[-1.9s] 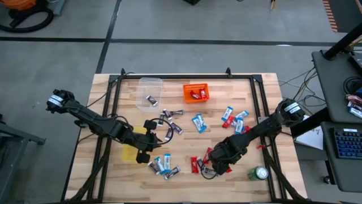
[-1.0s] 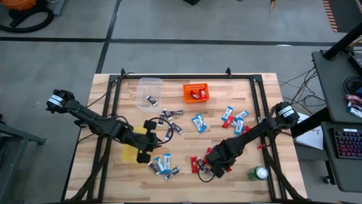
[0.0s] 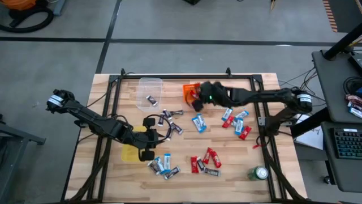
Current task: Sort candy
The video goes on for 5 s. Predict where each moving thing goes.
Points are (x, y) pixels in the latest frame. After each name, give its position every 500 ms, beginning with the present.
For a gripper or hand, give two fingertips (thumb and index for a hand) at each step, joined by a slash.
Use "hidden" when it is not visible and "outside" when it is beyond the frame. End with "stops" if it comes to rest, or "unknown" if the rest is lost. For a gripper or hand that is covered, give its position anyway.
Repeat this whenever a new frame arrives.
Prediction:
robot's left gripper: (164, 138)/(164, 141) (165, 137)/(165, 140) (166, 135)/(167, 138) (170, 131)/(173, 137) (169, 132)/(172, 138) (168, 131)/(171, 136) (169, 136)/(169, 136) (158, 114)/(158, 114) (147, 90)/(147, 91) (145, 90)/(147, 92) (150, 94)/(152, 97)
robot's right gripper: (197, 93)/(197, 93) (197, 89)/(199, 88) (191, 99)/(195, 95) (191, 117)/(194, 111) (192, 121)/(195, 115) (192, 121)/(195, 115) (192, 128)/(195, 121) stops

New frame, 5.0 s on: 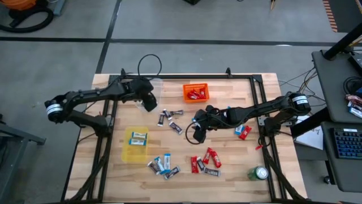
blue and white candy bar: hidden hidden hidden hidden hidden hidden (183, 148) (182, 149) (178, 146) (147, 135) hidden
robot's left gripper: (150, 94)/(152, 97) (160, 108)/(161, 111) (167, 122)/(168, 125) (169, 126)/(170, 130) (170, 129)/(171, 133) (175, 134)/(175, 138) (177, 138)/(176, 148) (182, 147)/(181, 151) (175, 146)/(175, 146) (140, 132)/(140, 132) (133, 134)/(134, 136)
robot's right gripper: (192, 127)/(196, 121) (196, 127)/(200, 122) (201, 123)/(206, 119) (200, 124)/(204, 120) (202, 122)/(202, 122) (196, 128)/(196, 128) (186, 150)/(186, 150) (185, 150)/(185, 150) (184, 145)/(184, 145) (184, 140)/(184, 140) (184, 139)/(184, 139)

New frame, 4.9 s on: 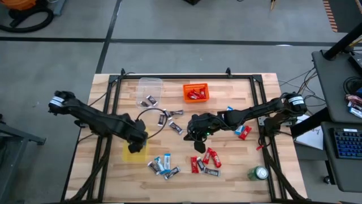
robot's left gripper: (133, 134)/(133, 135) (133, 137)/(135, 142) (146, 147)/(146, 152) (160, 146)/(159, 151) (163, 147)/(162, 152) (162, 147)/(160, 152) (164, 148)/(163, 153) (166, 150)/(165, 155) stops
robot's right gripper: (184, 139)/(184, 139) (185, 140)/(185, 140) (193, 132)/(193, 132) (222, 135)/(222, 135) (219, 161)/(223, 157) (217, 164)/(221, 161) (215, 161)/(218, 157) (216, 153)/(217, 152) (207, 110)/(207, 109) (200, 88)/(200, 87) (200, 89)/(202, 87)

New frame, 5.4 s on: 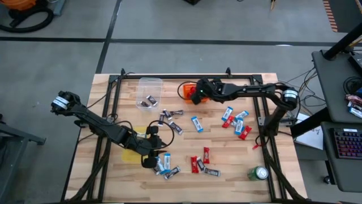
robot's left gripper: (167, 146)/(166, 151) (167, 145)/(167, 150) (171, 144)/(170, 149) (174, 137)/(173, 142) (173, 123)/(171, 130) (176, 126)/(174, 133) (176, 125)/(174, 130) (176, 130)/(176, 130) (159, 101)/(159, 101) (149, 88)/(149, 88) (148, 87)/(149, 89)
robot's right gripper: (197, 90)/(202, 87) (195, 112)/(199, 107) (197, 134)/(198, 128) (196, 137)/(197, 130) stops

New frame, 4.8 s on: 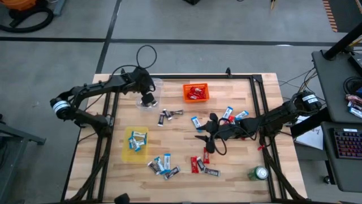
blue and white candy bar: (197, 124) (197, 124) (197, 124) (197, 124) hidden hidden (171, 146) (170, 145) (167, 146) (147, 143) (138, 145)
robot's left gripper: (149, 87)/(149, 88) (149, 93)/(151, 96) (161, 105)/(162, 109) (163, 118)/(164, 122) (163, 119)/(164, 124) (165, 125)/(165, 129) (167, 137)/(166, 143) (170, 142)/(168, 151) (167, 147)/(167, 148) (142, 145)/(142, 146) (132, 146)/(132, 146)
robot's right gripper: (195, 136)/(196, 130) (192, 132)/(193, 126) (195, 127)/(198, 123) (195, 127)/(200, 124) (194, 126)/(198, 124) (195, 128)/(195, 128) (175, 145)/(175, 144) (171, 147)/(171, 146) (172, 148)/(172, 144) (173, 146)/(173, 140) (173, 146)/(173, 140)

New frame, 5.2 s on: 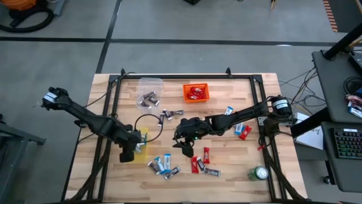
human hand: outside outside (44, 125)/(53, 131) (52, 59)/(49, 67) (27, 15)/(24, 22) outside outside outside outside outside outside
robot's left gripper: (134, 149)/(134, 150) (132, 143)/(133, 148) (143, 142)/(143, 147) (154, 133)/(155, 138) (155, 130)/(156, 135) (156, 130)/(157, 135) stops
robot's right gripper: (173, 146)/(173, 140) (173, 146)/(173, 140) (178, 147)/(178, 141) (206, 139)/(209, 134) (229, 126)/(228, 120) (230, 127)/(228, 122) (225, 127)/(224, 122) (222, 124)/(222, 124) (199, 113)/(199, 113) (194, 91)/(194, 91) (195, 91)/(197, 88)

